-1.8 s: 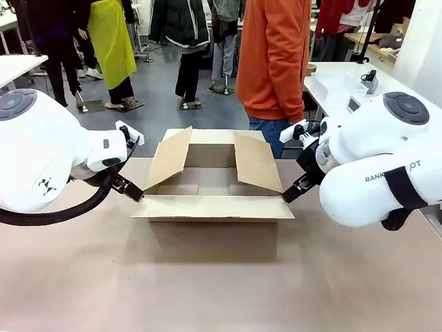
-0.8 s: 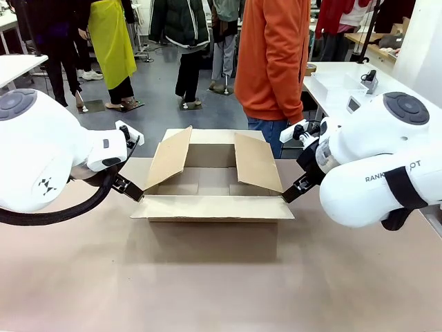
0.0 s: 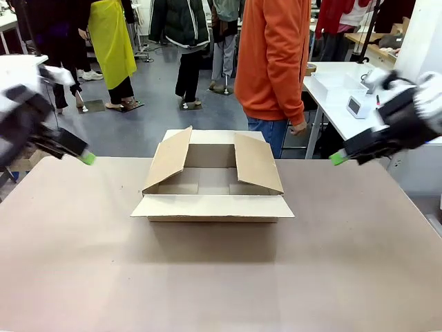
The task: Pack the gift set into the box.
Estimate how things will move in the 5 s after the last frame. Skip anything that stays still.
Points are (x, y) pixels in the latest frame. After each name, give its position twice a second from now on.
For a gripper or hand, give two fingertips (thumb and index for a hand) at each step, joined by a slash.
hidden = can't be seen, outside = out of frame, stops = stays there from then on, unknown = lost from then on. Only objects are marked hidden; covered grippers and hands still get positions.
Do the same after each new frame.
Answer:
small white digital clock: (359, 106) (359, 106) (358, 103) (355, 98) (342, 84) (341, 90) hidden hidden hidden hidden hidden
hand on the left: (305, 129)/(300, 135) (320, 107)/(311, 111) (352, 93)/(356, 95) (360, 100)/(376, 99) (350, 82)/(361, 80) (347, 86)/(356, 87) outside outside outside (356, 71)/(365, 70) (345, 79)/(352, 81)
robot's left gripper: (93, 162)/(65, 155) outside outside outside (111, 152)/(103, 155) (111, 147)/(103, 151) (170, 125)/(144, 132) (200, 122)/(170, 131) (199, 120)/(168, 126) (205, 142)/(174, 139) (195, 153)/(165, 147)
robot's right gripper: (356, 162)/(333, 161) outside outside outside (359, 145)/(339, 129) (359, 145)/(338, 129) (291, 154)/(260, 151) (282, 174)/(248, 168) stops

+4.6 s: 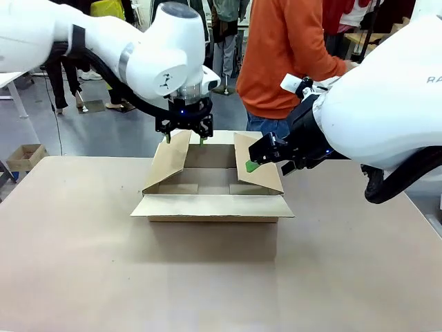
hand on the left: (356, 71)/(365, 70) (342, 81)/(349, 84) (342, 78)/(349, 82) (348, 75)/(356, 78) (354, 72)/(363, 75) (360, 69)/(369, 72) outside (342, 82)/(348, 84) outside outside outside
robot's left gripper: (202, 144)/(171, 141) (195, 153)/(165, 147) (188, 145)/(158, 138) (159, 127)/(126, 122) (135, 135)/(102, 138) (136, 153)/(109, 164) stops
robot's right gripper: (283, 173)/(249, 168) (282, 173)/(249, 168) (282, 173)/(249, 168) (283, 173)/(249, 168) (283, 174)/(249, 168) (283, 174)/(249, 168) (284, 175)/(248, 176) (265, 128)/(230, 139) (254, 159)/(223, 170) (265, 161)/(238, 171) (288, 140)/(258, 149)

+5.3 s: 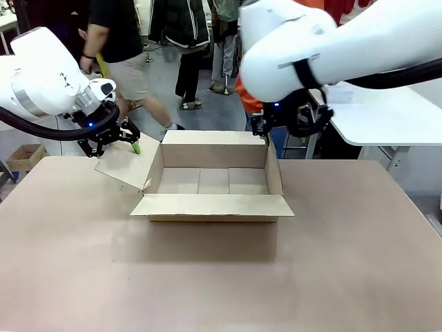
white plastic basket: (339, 88) hidden hidden hidden (312, 90) (294, 94) (273, 96) (259, 95) (242, 123) (225, 150) (211, 172)
small white digital clock: (341, 92) hidden hidden hidden (294, 88) (272, 92) (247, 93) (230, 91) (213, 119) (195, 146) (182, 168)
grey CAMPUS pencil pouch: hidden hidden hidden hidden (316, 82) (298, 87) (277, 90) (264, 90) (249, 119) (235, 148) (223, 171)
hand on the left: outside outside outside outside (309, 79)/(311, 89) (265, 85)/(266, 96) (236, 83)/(237, 95) (219, 79)/(219, 91) (210, 93)/(205, 104) (201, 107)/(190, 117) (192, 120)/(178, 129)
hand on the right: outside outside outside (322, 65)/(330, 66) (324, 64)/(333, 66) (313, 75)/(321, 78) (300, 81)/(307, 85) (289, 82)/(298, 87) (274, 97)/(284, 105) (259, 111)/(270, 122) (249, 124)/(260, 136)
robot's right gripper: (303, 142)/(270, 145) (317, 163)/(288, 153) stops

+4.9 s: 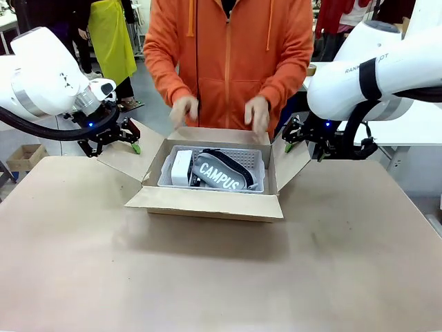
brown cardboard box: (213, 174) (213, 174) (213, 174) (213, 175) (212, 177) (211, 179) (212, 184) (214, 193) (210, 196) stops
hand on the left: (194, 119)/(179, 128) (185, 122)/(175, 131) (177, 125)/(171, 134) (165, 131)/(166, 141) (142, 147)/(155, 162) (118, 164)/(144, 183) (122, 168)/(144, 187) (167, 155)/(160, 165) (184, 149)/(166, 157) stops
hand on the right: (247, 123)/(258, 136) (258, 127)/(267, 137) (268, 131)/(275, 139) (275, 134)/(281, 140) (267, 139)/(275, 143) (259, 143)/(270, 145) (253, 152)/(265, 154) (250, 166)/(262, 174) (245, 169)/(258, 182) (241, 162)/(255, 177) (240, 154)/(253, 168)
robot's left gripper: (138, 152)/(110, 162) (139, 151)/(111, 161) (57, 107)/(55, 135) (13, 127)/(30, 160) outside/(14, 151) outside/(16, 153) outside/(16, 153) outside/(16, 153) outside/(16, 153) outside/(19, 154) (98, 158)/(112, 169)
robot's right gripper: (318, 160)/(288, 151) (317, 159)/(288, 149) (369, 139)/(358, 107) (391, 166)/(394, 130) (390, 154)/(393, 118) (391, 155)/(393, 119) (391, 155)/(393, 119) (391, 155)/(393, 119) (391, 155)/(393, 119) (380, 152)/(381, 118) (283, 155)/(276, 147)

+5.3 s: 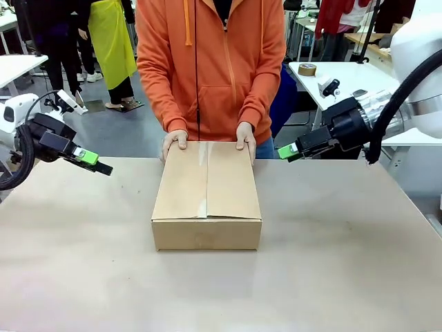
roll of brown packing tape: (307, 70) hidden (307, 70) (307, 70) (307, 70) (307, 70) (307, 70) (307, 70) (307, 70) (318, 69) (282, 84)
hand on the left: (182, 148)/(165, 160) (182, 148)/(165, 160) (183, 148)/(165, 160) (183, 148)/(166, 160) (183, 148)/(166, 160) (183, 148)/(165, 160) (185, 144)/(173, 152) (212, 145)/(205, 150) (238, 145)/(239, 152) (274, 107)/(277, 115) (262, 89)/(259, 95)
hand on the right: (239, 149)/(252, 162) (239, 149)/(252, 161) (239, 149)/(251, 161) (239, 149)/(252, 161) (239, 149)/(252, 160) (239, 149)/(252, 160) (242, 144)/(251, 153) (271, 114)/(279, 120) (298, 79)/(306, 80) (312, 66)/(319, 63) (286, 77)/(288, 82)
robot's left gripper: (97, 163)/(111, 172) (123, 158)/(135, 151) (172, 188)/(184, 162) (180, 184)/(189, 159) (181, 187)/(188, 164) stops
robot's right gripper: (287, 160)/(280, 155) (243, 161)/(238, 173) (220, 122)/(215, 145) (225, 166)/(228, 190) (226, 165)/(228, 186) stops

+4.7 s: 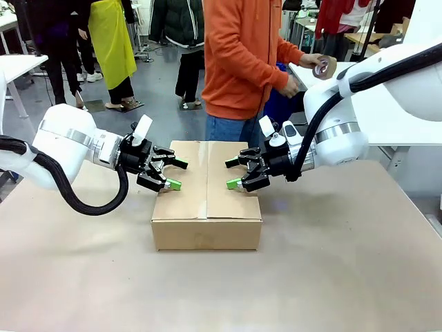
roll of brown packing tape: (325, 68) (253, 95) (228, 101) (217, 115) (214, 124) (211, 126) (210, 126) (209, 125) (209, 125) hidden hidden
hand on the left: (298, 86)/(296, 93) (238, 91)/(233, 96) (214, 97)/(212, 108) (210, 172)/(203, 184) (213, 231)/(205, 239) (225, 228)/(210, 242) (234, 207)/(215, 231) (230, 182)/(216, 209) (226, 156)/(217, 187) (217, 151)/(211, 174) (207, 145)/(206, 160)
hand on the right: (322, 64)/(327, 61) (262, 86)/(261, 97) (230, 86)/(233, 100) (216, 101)/(223, 115) (212, 116)/(221, 126) (209, 119)/(218, 129) (208, 120)/(217, 130) (207, 121)/(217, 130) (207, 122)/(216, 131) (217, 127)/(227, 136) (228, 132)/(237, 142)

